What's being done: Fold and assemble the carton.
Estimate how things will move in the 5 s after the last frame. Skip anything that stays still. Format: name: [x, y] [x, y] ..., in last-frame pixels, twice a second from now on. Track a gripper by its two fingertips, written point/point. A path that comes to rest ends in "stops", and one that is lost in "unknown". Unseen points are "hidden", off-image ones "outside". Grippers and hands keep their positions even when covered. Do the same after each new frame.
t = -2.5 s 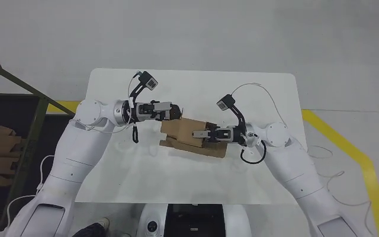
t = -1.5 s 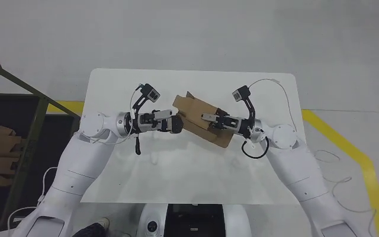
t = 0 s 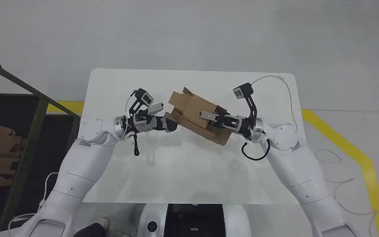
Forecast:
brown cardboard carton: [198, 116] [194, 117] [195, 117] [203, 116] [198, 121] [195, 125] [199, 122] [200, 121] [200, 117] [204, 123] [199, 124]
robot's left gripper: [177, 123]/[162, 105] [179, 120]/[161, 101] [179, 119]/[160, 102] [175, 116]/[154, 98] [169, 111]/[144, 96] [175, 111]/[154, 96] [175, 122]/[156, 106] [182, 130]/[163, 114] [186, 130]/[168, 114] [162, 113]/[140, 97] [175, 122]/[154, 103]
robot's right gripper: [200, 114]/[200, 114] [194, 120]/[194, 120] [192, 124]/[192, 124] [204, 115]/[204, 115] [199, 122]/[198, 122] [195, 122]/[195, 122] [201, 119]/[201, 119] [200, 120]/[200, 120] [200, 119]/[200, 119] [205, 120]/[205, 120] [200, 122]/[200, 122]

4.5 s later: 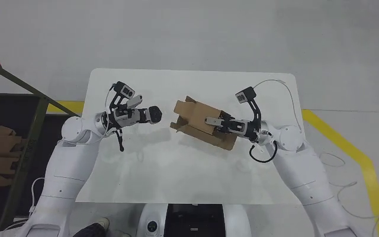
brown cardboard carton: [204, 123] [199, 124] [195, 124] [194, 125] [200, 120] [203, 116] [197, 122] [194, 125] [195, 127] stops
robot's left gripper: [162, 113]/[140, 97] [175, 122]/[154, 103] [179, 121]/[156, 101] [181, 120]/[158, 100] [181, 119]/[159, 99] [181, 124]/[158, 104] [178, 118]/[154, 99] [182, 122]/[160, 102] [178, 114]/[154, 95] [173, 102]/[148, 84] [178, 110]/[154, 91]
robot's right gripper: [205, 120]/[205, 120] [200, 122]/[200, 122] [197, 125]/[197, 125] [195, 127]/[195, 127] [199, 122]/[199, 122] [206, 112]/[206, 112] [199, 122]/[199, 122] [194, 127]/[194, 127] [198, 125]/[197, 125] [193, 138]/[193, 138] [196, 131]/[196, 131]

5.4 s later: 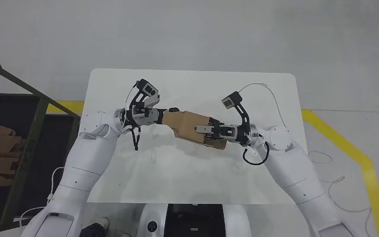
brown cardboard carton: [194, 129] [197, 127] [200, 127] [200, 127] [200, 128] [199, 128] [199, 128] [198, 128] [198, 129] [201, 131] [207, 124]
robot's left gripper: [181, 116]/[157, 97] [175, 112]/[159, 99] [171, 115]/[173, 115] [169, 113]/[178, 116] [170, 117]/[177, 116] [174, 122]/[180, 118] [176, 125]/[182, 121] [179, 127]/[185, 124] [180, 126]/[186, 123] [168, 110]/[170, 108] [163, 95]/[165, 126]
robot's right gripper: [195, 129]/[195, 129] [199, 126]/[198, 126] [200, 125]/[200, 125] [199, 126]/[199, 126] [199, 127]/[199, 127] [199, 127]/[199, 127] [200, 126]/[200, 126] [197, 127]/[197, 127] [197, 127]/[196, 127] [199, 128]/[199, 128] [204, 118]/[204, 118]

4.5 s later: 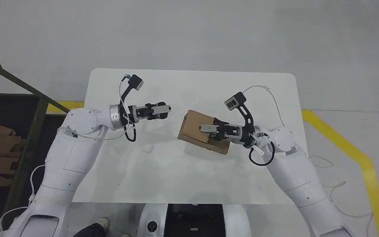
brown cardboard carton: [201, 131] [207, 124] [207, 123] [207, 122] [205, 123] [202, 123] [198, 125] [197, 127] [197, 128] [191, 121] [182, 109]
robot's left gripper: [168, 110]/[170, 108] [163, 95]/[165, 126] [162, 95]/[165, 126] [166, 91]/[174, 130] [183, 107]/[185, 145] [184, 109]/[182, 150] [184, 109]/[180, 150] [185, 112]/[180, 150] [187, 120]/[184, 143] [185, 119]/[183, 143] [170, 103]/[171, 129]
robot's right gripper: [199, 128]/[199, 128] [204, 118]/[204, 118] [204, 116]/[204, 116] [207, 116]/[206, 116] [205, 119]/[205, 119] [201, 120]/[201, 120] [196, 123]/[196, 123] [195, 125]/[194, 125] [194, 126]/[194, 126] [211, 116]/[197, 125] [213, 116]/[210, 118]

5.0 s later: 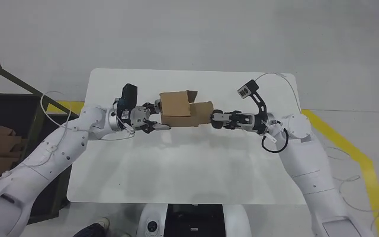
brown cardboard carton: [182, 109] [181, 108] [184, 111] [186, 111] [187, 114] [187, 115] [187, 116] [186, 117] [184, 118] [183, 120] [184, 122]
robot's left gripper: [170, 103]/[171, 129] [168, 104]/[169, 127] [173, 107]/[174, 129] [175, 108]/[176, 130] [176, 110]/[176, 133] [176, 111]/[176, 134] [175, 110]/[175, 133] [175, 110]/[175, 134] [177, 116]/[177, 139] [177, 115]/[177, 138] [180, 119]/[179, 142]
robot's right gripper: [213, 116]/[210, 118] [196, 125]/[196, 125] [193, 119]/[193, 119] [201, 111]/[201, 111] [203, 96]/[203, 96] [195, 110]/[195, 110] [220, 103]/[220, 103] [211, 118]/[211, 118] [203, 116]/[203, 116] [207, 115]/[207, 115] [202, 115]/[202, 115]

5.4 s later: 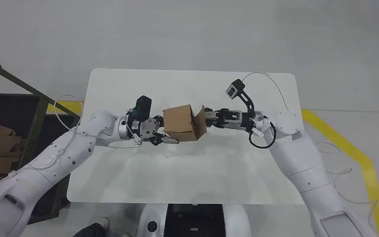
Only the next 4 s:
robot's right gripper: [200, 115]/[200, 115] [201, 121]/[201, 123] [200, 123]/[199, 127] [199, 125]/[198, 130] [198, 126]/[197, 129] [194, 128]/[194, 131] [192, 128]/[192, 129] stops

